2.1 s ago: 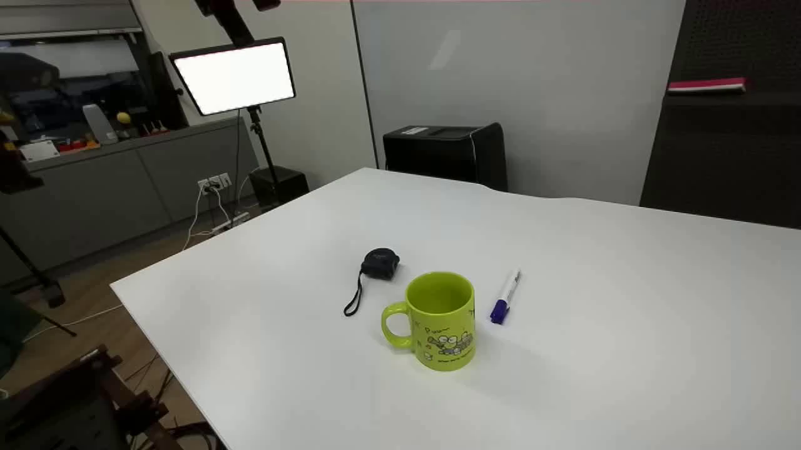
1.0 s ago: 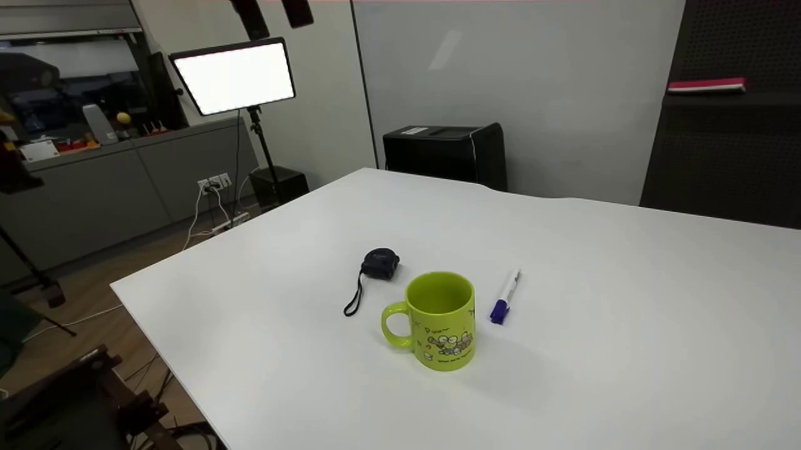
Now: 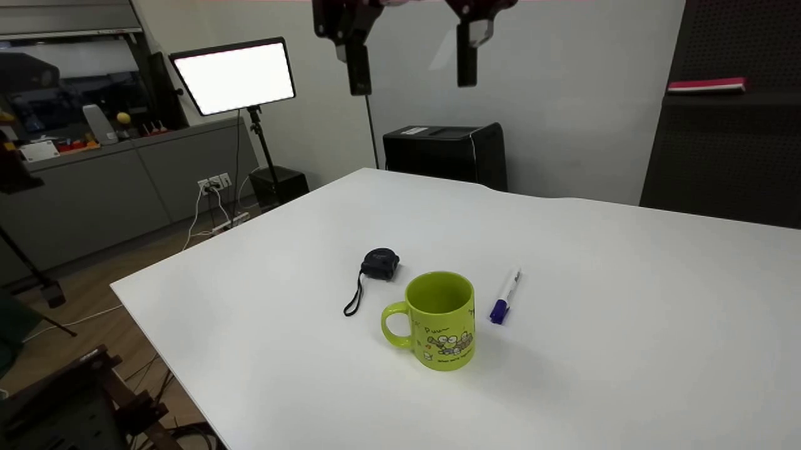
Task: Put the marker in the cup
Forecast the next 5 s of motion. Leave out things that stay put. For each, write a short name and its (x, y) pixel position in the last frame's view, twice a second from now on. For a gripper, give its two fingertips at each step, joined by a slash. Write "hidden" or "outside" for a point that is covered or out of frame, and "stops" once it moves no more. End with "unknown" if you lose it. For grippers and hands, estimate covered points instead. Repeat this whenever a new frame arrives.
gripper: (466, 85)/(369, 94) (477, 85)/(378, 95) (478, 158)/(383, 155) (534, 224)/(446, 214) (555, 226)/(481, 210) (551, 238)/(481, 223) (545, 250)/(476, 233) (540, 298)/(476, 280) (542, 306)/(481, 289) (556, 301)/(496, 287) (556, 297)/(499, 284)

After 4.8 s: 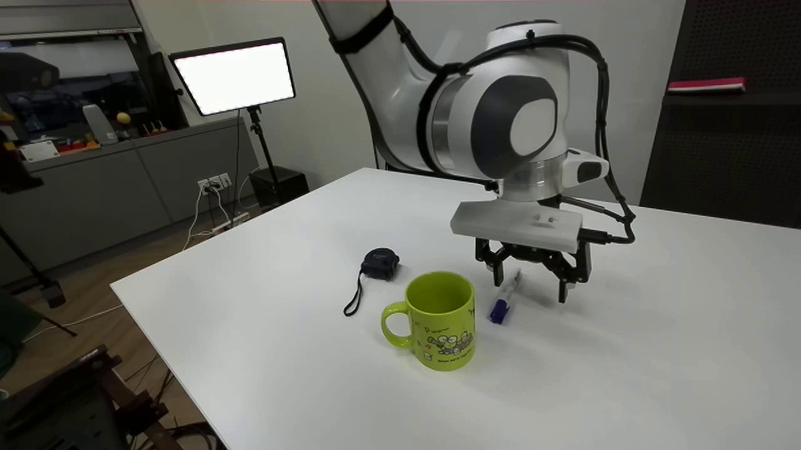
white marker with blue cap: (506, 296) (506, 296) (512, 297) (530, 302) (557, 281) (570, 245) (571, 190) (566, 157) (514, 166) (471, 177) (460, 191)
gripper: (560, 297)/(502, 284) (547, 298)/(498, 286) (538, 293)/(516, 288) (543, 293)/(530, 290) (571, 274)/(558, 272) (585, 236)/(571, 235) (588, 170)/(574, 171) (586, 126)/(571, 129) (554, 104)/(539, 109) (476, 156)/(465, 159) (442, 182)/(433, 183)

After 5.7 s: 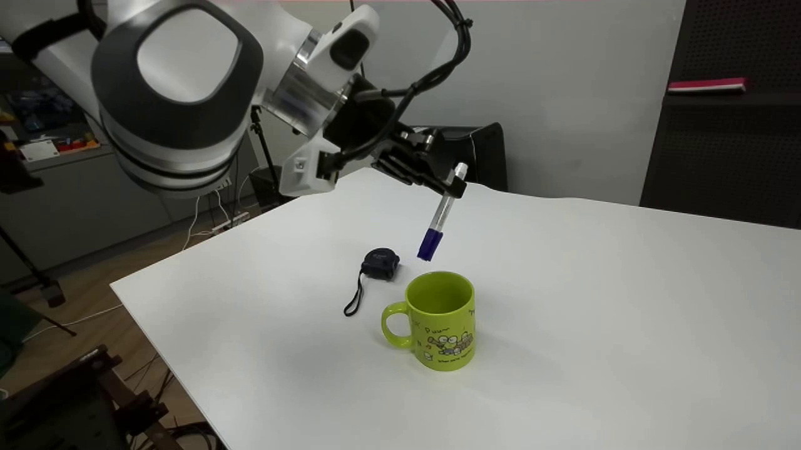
white marker with blue cap: (443, 212) (449, 234) (452, 244) (451, 253) (449, 266) (447, 279) (442, 294) (438, 302) stops
gripper: (458, 189)/(449, 190) (466, 211)/(457, 211) (471, 222)/(462, 221) (467, 229)/(458, 227) (461, 247)/(452, 246) (463, 259)/(454, 257) (467, 270)/(451, 267) (486, 276)/(448, 268) (518, 244)/(470, 242) (510, 220)/(457, 220) (466, 208)/(413, 200)

